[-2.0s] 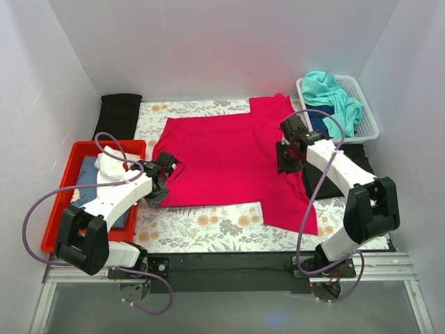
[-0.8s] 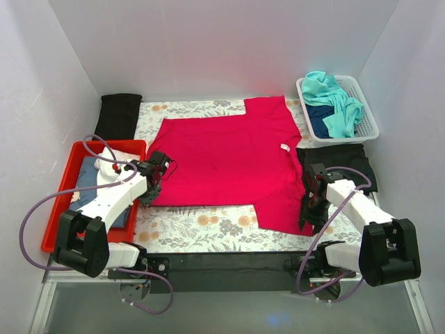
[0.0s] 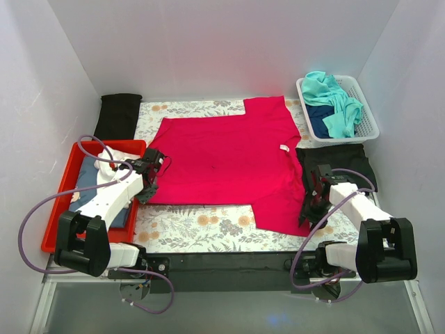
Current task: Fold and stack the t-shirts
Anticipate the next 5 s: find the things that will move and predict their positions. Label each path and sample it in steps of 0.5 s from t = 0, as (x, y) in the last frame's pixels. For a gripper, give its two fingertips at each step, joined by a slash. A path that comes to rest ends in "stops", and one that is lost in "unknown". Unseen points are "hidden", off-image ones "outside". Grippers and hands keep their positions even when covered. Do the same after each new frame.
red t-shirt: (230, 163) (230, 163) (230, 163) (230, 160) (230, 154) (231, 152) (229, 147) stops
robot's left gripper: (145, 198)/(145, 198) (144, 196)/(144, 196) (144, 195)/(144, 195) (143, 194)/(143, 194) (144, 194)/(144, 194) (147, 185)/(147, 185) (149, 165)/(149, 165) (152, 159)/(152, 159) (154, 144)/(156, 133) (168, 170)/(171, 160) (166, 177)/(169, 167)
robot's right gripper: (300, 225)/(311, 229) (301, 227)/(311, 230) (307, 230)/(307, 230) (313, 209)/(313, 209) (323, 186)/(323, 186) (323, 170)/(323, 170) (310, 141)/(310, 141) (298, 129)/(298, 129) (291, 114)/(297, 116) (282, 153)/(287, 154) (280, 165)/(284, 166)

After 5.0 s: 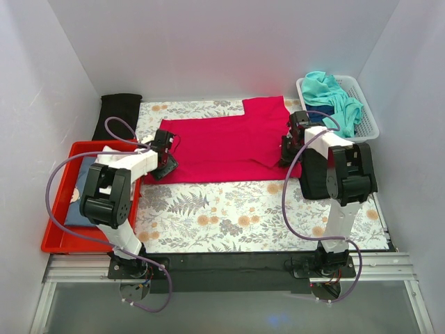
red t-shirt: (227, 146) (228, 148) (229, 152) (229, 155) stops
robot's left gripper: (166, 177)/(170, 167) (163, 181)/(165, 171) (162, 192)/(165, 181) (163, 179)/(167, 166) (163, 179)/(167, 166) (162, 179)/(166, 166) (162, 180)/(166, 167) (161, 180)/(166, 167) (161, 180)/(165, 167) (166, 162)/(170, 149) (171, 140)/(176, 129)
robot's right gripper: (280, 165)/(284, 166) (292, 173)/(296, 174) (295, 175)/(299, 176) (274, 168)/(281, 169) (271, 172)/(277, 173) (270, 177)/(277, 178) (272, 175)/(272, 176) (266, 155)/(266, 155) (259, 154)/(263, 155) (262, 131)/(267, 132) (262, 139)/(267, 140)

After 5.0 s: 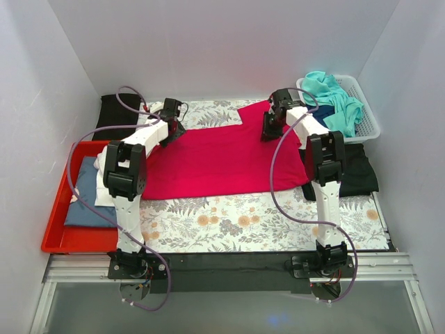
robot's left gripper: (172, 144)/(176, 132) (167, 137)/(172, 127) (167, 134)/(168, 133) (164, 135)/(164, 135) (159, 128)/(159, 128) (158, 145)/(158, 145) (157, 146)/(157, 146) (157, 148)/(157, 148) (157, 147)/(157, 147) (150, 135)/(150, 135) (152, 131)/(152, 131)
robot's right gripper: (261, 139)/(266, 140) (263, 140)/(267, 140) (263, 140)/(267, 141) (264, 139)/(268, 140) (265, 121)/(269, 122) (270, 116)/(277, 117) (280, 98)/(290, 101) (276, 102)/(285, 105) (280, 105)/(280, 105) (294, 91)/(294, 91) (301, 92)/(301, 92)

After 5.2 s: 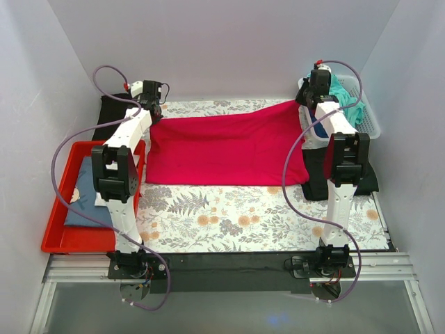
red t-shirt: (228, 148) (229, 149) (227, 153) (225, 159) (225, 161) stops
robot's left gripper: (152, 121)/(152, 121) (156, 118)/(156, 118) (152, 131)/(152, 131) (150, 141)/(150, 141) (153, 155)/(153, 155) (153, 165)/(157, 154) (150, 157)/(154, 142) (161, 153)/(166, 139) (167, 154)/(171, 140) stops
robot's right gripper: (300, 96)/(300, 96) (299, 105)/(299, 105) (300, 108)/(300, 108) (302, 128)/(302, 128) (306, 138)/(306, 138) (307, 147)/(307, 147) (309, 151)/(310, 151) (305, 150)/(308, 152) (278, 133)/(281, 134) (264, 138)/(268, 139) (267, 137)/(271, 137)

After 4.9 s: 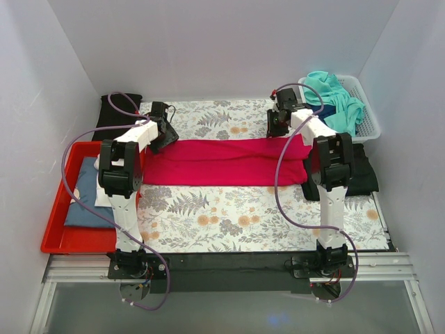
robot's right gripper: (267, 135)/(272, 135) (262, 141)/(264, 141) (267, 146)/(267, 146) (265, 166)/(265, 166) (265, 178)/(269, 177) (268, 134)/(274, 134) (276, 147)/(280, 147) (287, 168)/(290, 168) (291, 177)/(294, 177) (281, 166)/(283, 166) (287, 185)/(290, 185)

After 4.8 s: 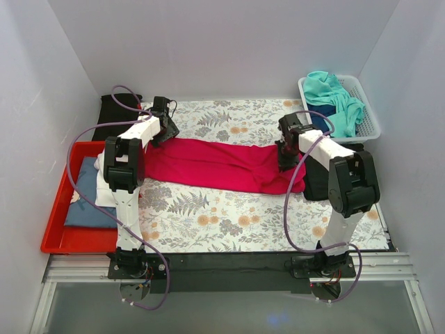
red t-shirt: (225, 166) (226, 166) (226, 166) (225, 159) (224, 144) (224, 141) (224, 140) (224, 140) (232, 160) (243, 179) (243, 179)
robot's left gripper: (165, 146)/(171, 134) (165, 146)/(171, 134) (166, 146)/(171, 133) (165, 137)/(171, 123) (168, 142)/(175, 127) (171, 144)/(178, 129) (167, 136)/(172, 119) (163, 138)/(167, 122) (166, 137)/(170, 121) (193, 130)/(200, 116) (247, 137)/(256, 124)
robot's right gripper: (280, 170)/(283, 170) (291, 192)/(293, 192) (289, 175)/(292, 175) (274, 157)/(276, 158) (264, 125)/(268, 126) (257, 110)/(262, 110) (196, 147)/(200, 145) (193, 163)/(197, 162) (224, 189)/(227, 187) (262, 211)/(266, 209) (273, 186)/(279, 185)

